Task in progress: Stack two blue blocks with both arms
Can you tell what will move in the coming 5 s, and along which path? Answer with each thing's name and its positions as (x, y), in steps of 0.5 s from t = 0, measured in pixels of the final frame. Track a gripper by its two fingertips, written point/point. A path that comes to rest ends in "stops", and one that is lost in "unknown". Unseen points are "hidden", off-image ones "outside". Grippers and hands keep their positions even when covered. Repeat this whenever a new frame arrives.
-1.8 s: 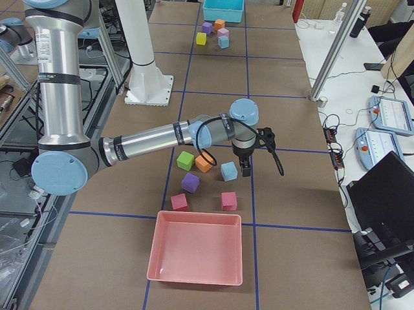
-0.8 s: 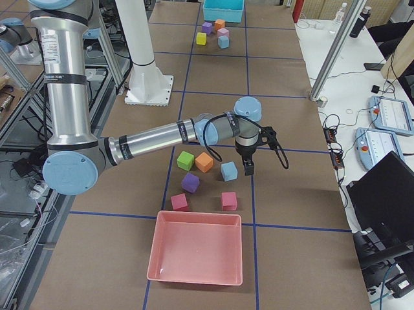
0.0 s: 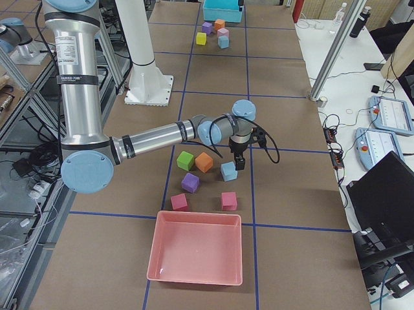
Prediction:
light blue block: (229, 171) (229, 171) (229, 171) (229, 171) (229, 171) (229, 171) (229, 171) (230, 163) (231, 140) (230, 120) (223, 106)
robot's left gripper: (239, 4)/(240, 10) (239, 6)/(239, 12) (238, 6)/(239, 12) (238, 6)/(239, 12) (238, 6)/(239, 12) (238, 6)/(239, 12) (238, 7)/(239, 12) (238, 7)/(239, 12) (235, 11)/(237, 16) (231, 18)/(234, 23) (228, 23)/(232, 29)
robot's right gripper: (233, 153)/(238, 169) (233, 158)/(238, 174) (231, 156)/(236, 171) (230, 156)/(235, 171) (230, 157)/(235, 172) (229, 161)/(235, 175) (228, 165)/(233, 178) (229, 162)/(233, 172) (232, 137)/(236, 146) (230, 110)/(232, 119) (224, 94)/(225, 102)

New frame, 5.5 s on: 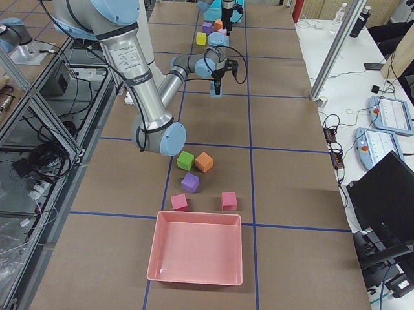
light blue block: (216, 90) (213, 85) (215, 85) (218, 86) (220, 87) (223, 87) (225, 88) stops
light blue block: (223, 42) (223, 42) hidden hidden hidden hidden hidden hidden hidden hidden (240, 50)
robot's left gripper: (224, 28)/(228, 34) (220, 31)/(224, 37) (220, 33)/(223, 39) (221, 36)/(225, 42) (222, 37)/(225, 43) (223, 39)/(226, 44) (224, 40)/(226, 44) (224, 40)/(226, 43) (228, 38)/(231, 42) (236, 41)/(238, 45) (242, 48)/(242, 52)
robot's right gripper: (218, 87)/(218, 94) (215, 81)/(214, 89) (217, 81)/(216, 88) (220, 84)/(219, 91) (222, 85)/(222, 91) (224, 84)/(224, 90) (227, 85)/(227, 92) (227, 85)/(227, 92) (230, 81)/(230, 91) (241, 81)/(240, 93) (251, 96)/(253, 108)

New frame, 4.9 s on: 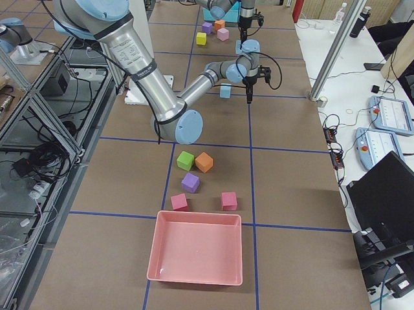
light blue block: (241, 47) (238, 58) (236, 68) (232, 73) (228, 78) hidden hidden hidden hidden (228, 82) (228, 82)
robot's left gripper: (241, 45)/(241, 49) (242, 55)/(242, 60) (237, 66)/(237, 71) (232, 73)/(231, 78) (227, 77)/(227, 82) (226, 78)/(226, 83) (227, 79)/(226, 84) (228, 78)/(227, 85) (229, 74)/(229, 83) (236, 62)/(235, 70) (250, 33)/(247, 40)
robot's right gripper: (248, 91)/(249, 103) (256, 105)/(258, 117) (257, 106)/(259, 119) (257, 107)/(259, 119) (257, 107)/(259, 119) (257, 107)/(259, 119) (257, 106)/(259, 119) (257, 107)/(259, 120) (257, 107)/(259, 120) (256, 109)/(259, 123) (259, 118)/(262, 133)

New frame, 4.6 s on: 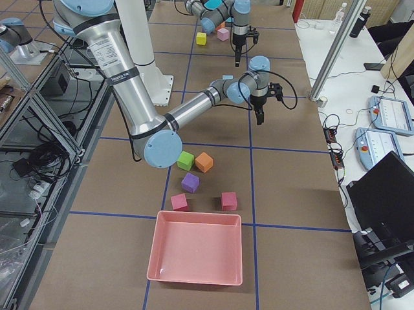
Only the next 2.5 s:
robot's left gripper: (238, 58)/(236, 66) (252, 28)/(249, 35) (260, 1)/(256, 7) outside outside outside
robot's right gripper: (256, 110)/(259, 124) (259, 121)/(262, 136) (249, 149)/(249, 168) (232, 169)/(230, 189) (225, 176)/(223, 197) (225, 176)/(223, 197)

